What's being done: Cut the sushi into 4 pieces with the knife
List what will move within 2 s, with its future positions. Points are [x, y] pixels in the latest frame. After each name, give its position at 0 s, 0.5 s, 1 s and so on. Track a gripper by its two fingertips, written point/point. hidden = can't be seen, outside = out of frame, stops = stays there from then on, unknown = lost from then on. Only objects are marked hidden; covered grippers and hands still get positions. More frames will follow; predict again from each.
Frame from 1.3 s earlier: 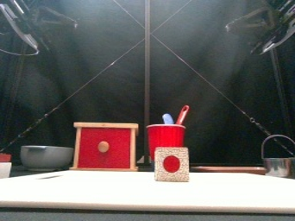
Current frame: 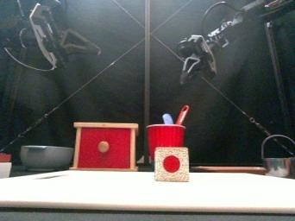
left gripper: [100, 51]/[99, 54] [98, 55]/[97, 58] [97, 58]/[95, 60] [96, 60]/[94, 62] [96, 60]/[94, 63]
right gripper: [181, 82]/[183, 84] [177, 93]/[183, 101] [176, 104]/[184, 116] [178, 114]/[185, 124] [180, 118]/[184, 123]

